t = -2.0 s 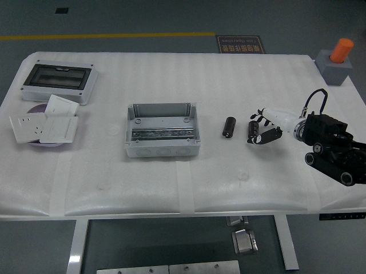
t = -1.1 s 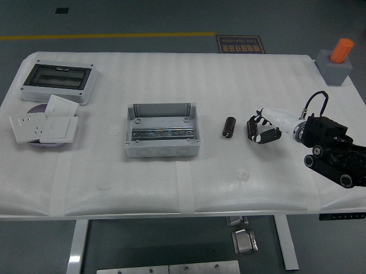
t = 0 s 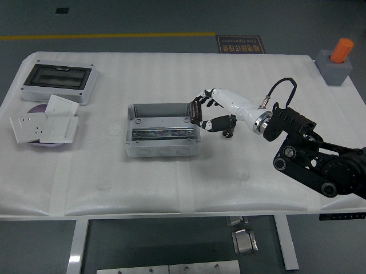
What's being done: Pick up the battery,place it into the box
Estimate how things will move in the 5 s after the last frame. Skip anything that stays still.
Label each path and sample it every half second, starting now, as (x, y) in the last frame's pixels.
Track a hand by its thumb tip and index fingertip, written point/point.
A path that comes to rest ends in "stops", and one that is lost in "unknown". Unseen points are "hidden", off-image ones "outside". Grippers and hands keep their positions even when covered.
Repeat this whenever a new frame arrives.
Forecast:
dark cylindrical battery: (196, 112) (177, 126) (181, 139) (180, 139) (175, 139) (165, 139) (170, 139) (174, 139) (165, 139) (170, 139) (173, 139)
right robot hand: (192, 122)/(193, 101) (176, 136)/(176, 115) (183, 135)/(186, 95) (216, 134)/(223, 98) (223, 138)/(230, 105) (222, 139)/(230, 107) (223, 139)/(231, 108) (222, 140)/(231, 109) (221, 139)/(230, 117) (222, 137)/(231, 119) (223, 134)/(231, 117)

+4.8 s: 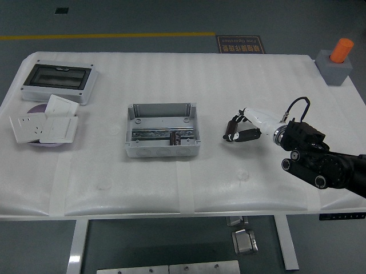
dark cylindrical battery: (175, 139) (171, 139) (167, 139) (168, 139) (169, 139) (169, 139) (169, 139) (169, 139) (169, 139) (169, 139) (165, 140)
dark cylindrical battery: (231, 131) (228, 130) (228, 131) (228, 130) (228, 130) (228, 131) (228, 130) (228, 128) (207, 114) (183, 116) (181, 131)
right robot hand: (223, 136)/(232, 119) (223, 130)/(230, 114) (225, 134)/(231, 119) (225, 136)/(231, 118) (223, 138)/(229, 118) (223, 138)/(229, 119) (224, 138)/(229, 119) (226, 137)/(227, 117) (206, 126)/(205, 102) (183, 129)/(181, 103) (170, 131)/(179, 91)

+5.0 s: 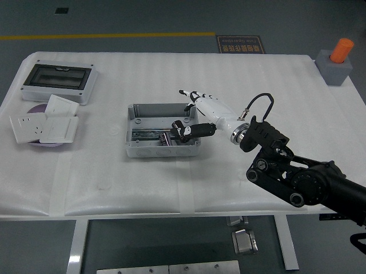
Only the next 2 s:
right robot hand: (170, 131)/(179, 91) (201, 108)/(216, 69) (260, 80)/(287, 44) (284, 69)/(304, 45) (303, 60)/(319, 46)

